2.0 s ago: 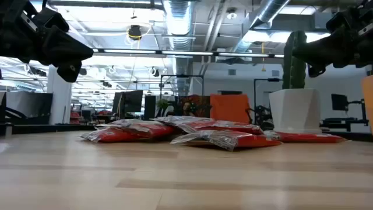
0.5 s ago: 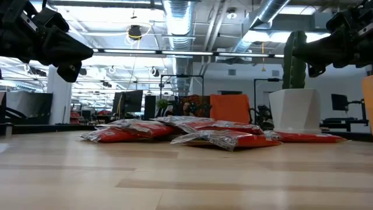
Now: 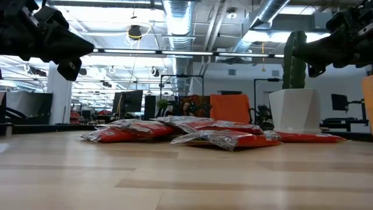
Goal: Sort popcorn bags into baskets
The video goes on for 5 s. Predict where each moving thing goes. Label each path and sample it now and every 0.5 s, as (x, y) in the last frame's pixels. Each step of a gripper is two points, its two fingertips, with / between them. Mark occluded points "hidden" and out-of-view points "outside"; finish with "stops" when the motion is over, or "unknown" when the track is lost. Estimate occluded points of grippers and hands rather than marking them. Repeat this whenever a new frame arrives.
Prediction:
red popcorn bag: hidden hidden hidden hidden hidden hidden hidden hidden hidden (147, 100) (154, 80)
robot's left gripper: (96, 49)/(96, 49) (102, 52)/(102, 52) (103, 45)/(103, 42) (114, 35)/(118, 16) (116, 58)/(125, 51) (112, 99)/(122, 94) (113, 128)/(124, 124) (118, 137)/(122, 135) (128, 130)/(128, 130) (143, 90)/(143, 90) (153, 53)/(153, 53)
robot's right gripper: (297, 50)/(291, 55) (294, 20)/(289, 30) (291, 21)/(288, 31) (275, 12)/(273, 28) (244, 25)/(247, 37) (232, 36)/(236, 48) (230, 34)/(235, 47) (230, 34)/(235, 47) (229, 38)/(235, 51) (213, 52)/(222, 67) (197, 39)/(202, 57)

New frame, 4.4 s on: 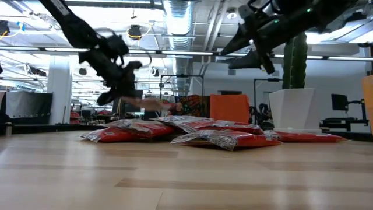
red popcorn bag: (146, 104) (152, 84) (159, 65) (166, 46) (180, 39) (246, 15) (296, 9) (339, 9) hidden hidden hidden
robot's left gripper: (140, 100)/(140, 100) (151, 56)/(151, 56) (156, 50)/(156, 50) (157, 49)/(157, 49) (155, 48)/(159, 38) (153, 43)/(157, 27) (152, 44)/(157, 28) (152, 45)/(156, 29) (150, 49)/(155, 33) (149, 51)/(155, 36) (149, 51)/(155, 37)
robot's right gripper: (219, 54)/(227, 68) (199, 39)/(205, 57) (182, 34)/(188, 51) (175, 42)/(177, 50) (183, 38)/(184, 39) (249, 13)/(249, 15) outside outside outside outside outside

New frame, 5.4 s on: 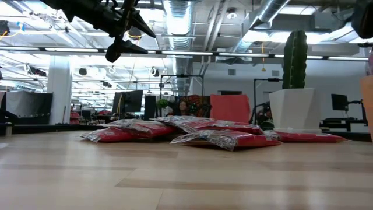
red popcorn bag: (304, 137) (304, 137) (304, 137) (304, 137) (304, 137) (304, 137) (304, 137) (304, 137) (297, 136) (289, 136) hidden
red popcorn bag: (112, 135) (112, 135) (112, 135) (112, 135) (112, 135) (112, 135) (112, 135) (112, 135) (110, 135) (108, 135) (79, 135)
red popcorn bag: (140, 128) (140, 128) (140, 128) (140, 128) (140, 128) (140, 128) (140, 128) (140, 128) (138, 128) (136, 128) (112, 128)
red popcorn bag: (183, 123) (183, 123) (183, 123) (183, 123) (183, 123) (183, 123) (183, 123) (183, 123) (181, 123) (180, 123) (159, 124)
robot's left gripper: (149, 51)/(155, 37) (148, 52)/(155, 37) (153, 59)/(160, 44) (185, 54)/(191, 39) (224, 76)/(231, 66) (242, 102)/(249, 95) (256, 96)/(260, 94) (265, 106)/(265, 106) (270, 120)/(270, 120) (238, 142)/(238, 142) (198, 137)/(198, 137)
robot's right gripper: outside outside outside outside outside outside outside outside outside (357, 46)/(359, 60) (318, 64)/(323, 74)

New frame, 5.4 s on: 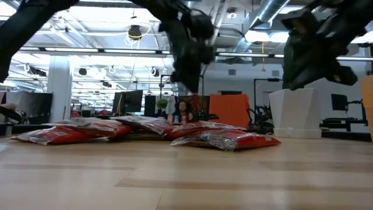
robot's left gripper: (194, 89)/(194, 89) (174, 74)/(177, 67) (187, 109)/(195, 95) (188, 126)/(198, 115) (190, 130)/(199, 119) (190, 133)/(200, 122) (191, 132)/(201, 120) (194, 91)/(200, 76) (195, 81)/(199, 72) (194, 117)/(201, 106) (195, 117)/(203, 106)
robot's right gripper: (282, 81)/(289, 89) (248, 84)/(257, 93) (236, 88)/(250, 102) (239, 92)/(252, 104) (239, 93)/(253, 105) (238, 106)/(253, 117) (232, 110)/(245, 121) (232, 110)/(246, 122) (231, 109)/(244, 121) (232, 111)/(245, 122) (221, 126)/(235, 137)

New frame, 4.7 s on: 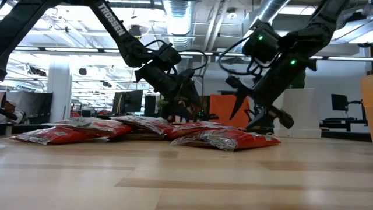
robot's left gripper: (195, 116)/(202, 105) (193, 127)/(201, 116) (194, 127)/(201, 120) (193, 129)/(201, 121) (192, 126)/(199, 117) (190, 131)/(196, 125) (192, 124)/(198, 114) (174, 38)/(173, 28) (124, 56)/(126, 49) (162, 93)/(164, 87) (181, 116)/(184, 112)
robot's right gripper: (230, 120)/(244, 131) (218, 127)/(232, 137) (216, 124)/(230, 135) stops

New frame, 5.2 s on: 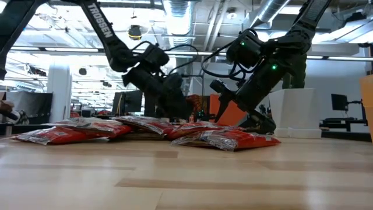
robot's left gripper: (189, 117)/(191, 113) (191, 128)/(193, 123) (192, 127)/(194, 121) (194, 118)/(195, 113) (197, 120)/(198, 118) (194, 99)/(194, 98) (178, 90)/(178, 90) (184, 114)/(184, 114) (192, 129)/(192, 129) (197, 138)/(197, 138) (198, 137)/(198, 137)
robot's right gripper: (215, 123)/(228, 134) (215, 123)/(228, 133) (214, 122)/(227, 133) (213, 121)/(227, 132) (217, 124)/(230, 135) (217, 124)/(231, 135) (217, 124)/(231, 134) (218, 125)/(232, 135) (217, 125)/(231, 135) (215, 125)/(229, 135) (215, 133)/(223, 138)

